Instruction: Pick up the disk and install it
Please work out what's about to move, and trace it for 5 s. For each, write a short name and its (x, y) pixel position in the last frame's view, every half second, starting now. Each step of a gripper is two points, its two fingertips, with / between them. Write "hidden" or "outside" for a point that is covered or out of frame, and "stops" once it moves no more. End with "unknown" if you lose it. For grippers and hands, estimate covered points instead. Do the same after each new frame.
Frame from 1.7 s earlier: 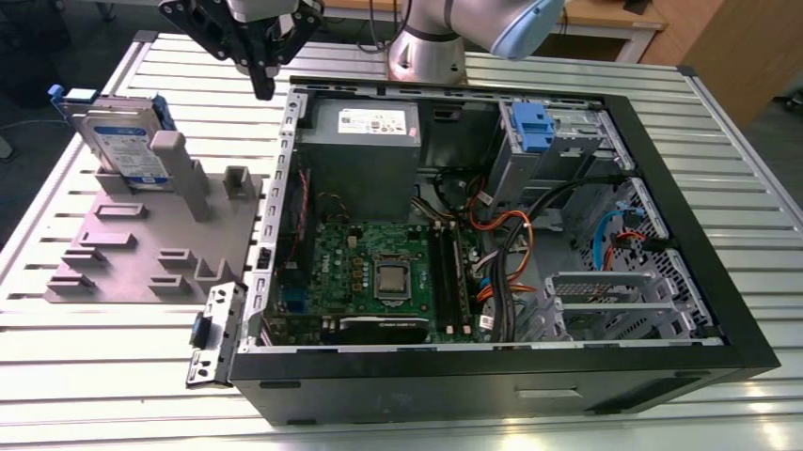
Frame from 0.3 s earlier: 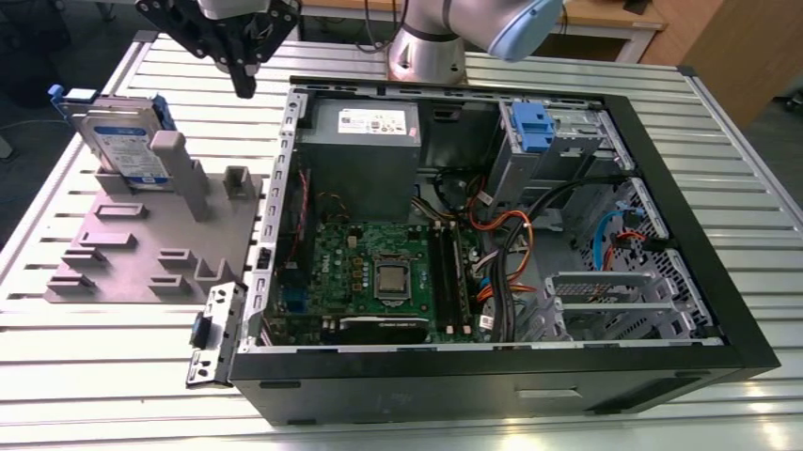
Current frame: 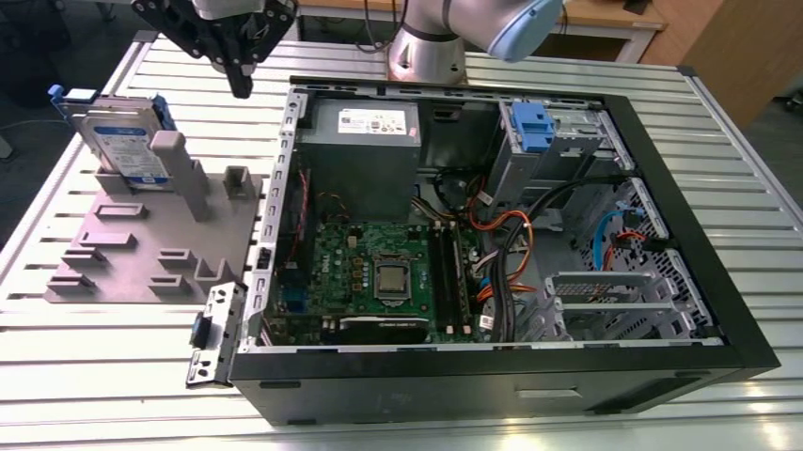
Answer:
gripper: (246, 93)/(245, 93) (243, 93)/(242, 93) (242, 93)/(241, 93) (239, 93)/(239, 93) (238, 93)/(237, 93) (234, 93)/(234, 93) (231, 93)/(230, 93) (228, 93)/(227, 93) stops

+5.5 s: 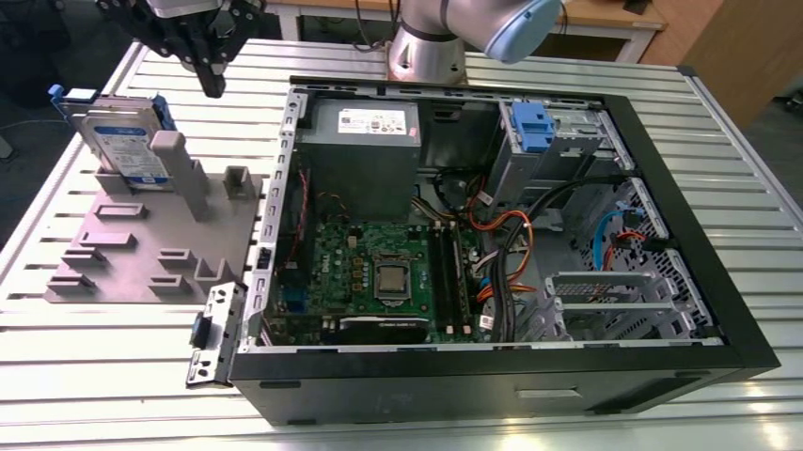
gripper: (219, 92)/(219, 92) (214, 92)/(213, 92) (204, 91)/(204, 91) (193, 90)/(193, 90) (192, 89)/(191, 89) (191, 89)/(190, 89) (189, 89)/(188, 89) (186, 89)/(185, 89) (183, 89)/(182, 89) (179, 90)/(179, 89) (176, 90)/(176, 90)

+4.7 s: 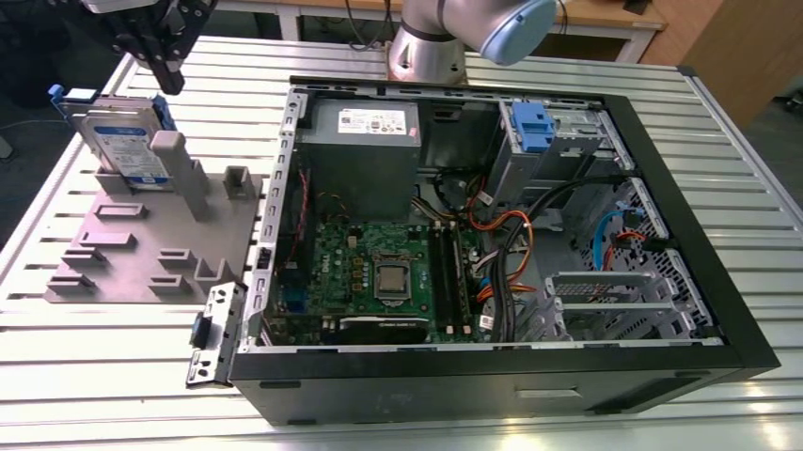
gripper: (178, 90)/(177, 90) (175, 90)/(175, 90) (174, 90)/(174, 90) (172, 90)/(172, 90) (169, 90)/(169, 90) (166, 90)/(165, 90) (162, 90)/(162, 90) (157, 90)/(157, 90) (153, 87)/(152, 86) (138, 85)/(137, 85) (126, 85)/(125, 85)

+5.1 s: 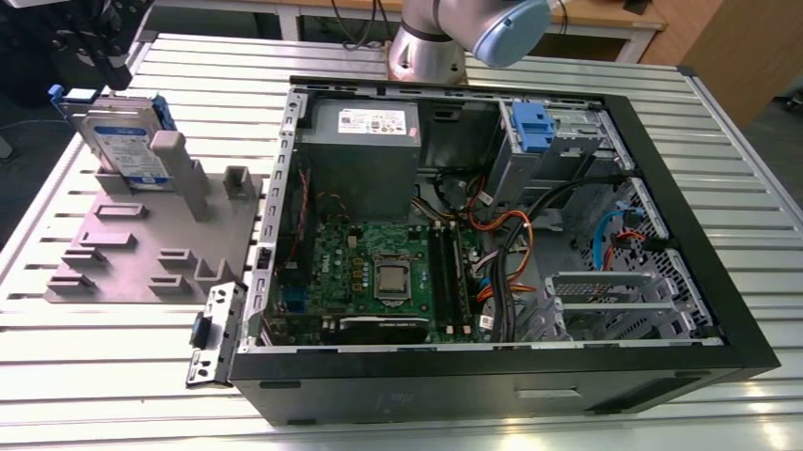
gripper: (125, 85)/(125, 85) (125, 85)/(124, 85) (125, 85)/(124, 85) (120, 85)/(119, 85) (118, 85)/(118, 85) (118, 85)/(117, 85) (117, 85)/(116, 85) (113, 83)/(113, 83) (106, 79)/(105, 79) (97, 76)/(96, 76) (86, 75)/(85, 74)

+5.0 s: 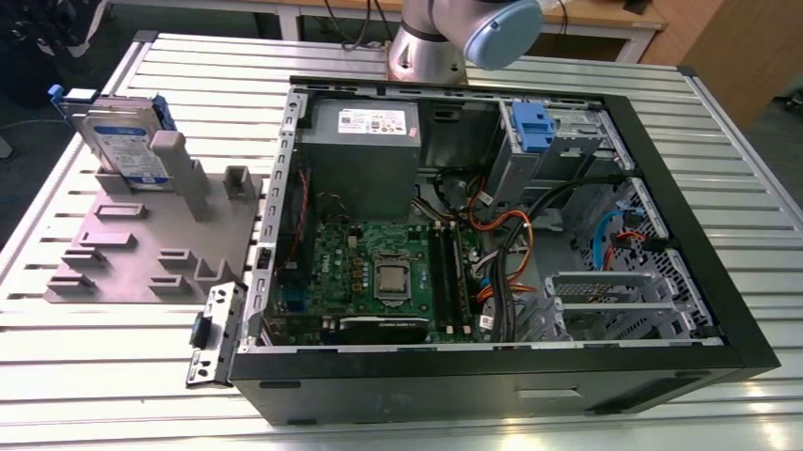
gripper: (86, 75)/(85, 74) (73, 74)/(73, 74) (64, 74)/(63, 74) stops

